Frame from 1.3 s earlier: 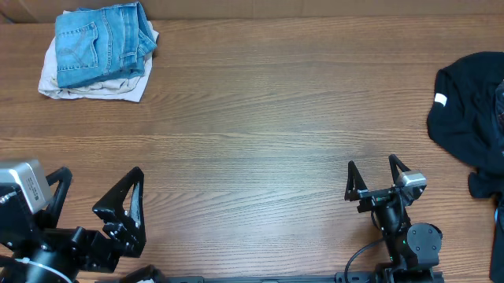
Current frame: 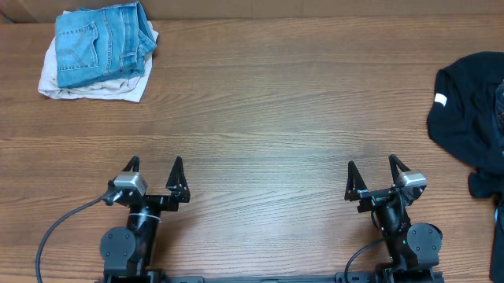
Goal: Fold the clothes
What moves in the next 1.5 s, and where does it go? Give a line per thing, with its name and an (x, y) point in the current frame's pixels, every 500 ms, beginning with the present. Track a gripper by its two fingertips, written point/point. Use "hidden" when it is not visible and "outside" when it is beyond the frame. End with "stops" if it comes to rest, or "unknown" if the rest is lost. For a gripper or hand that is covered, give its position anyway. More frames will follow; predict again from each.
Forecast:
robot's left gripper: (138, 158)/(179, 158) (135, 168)/(175, 165) stops

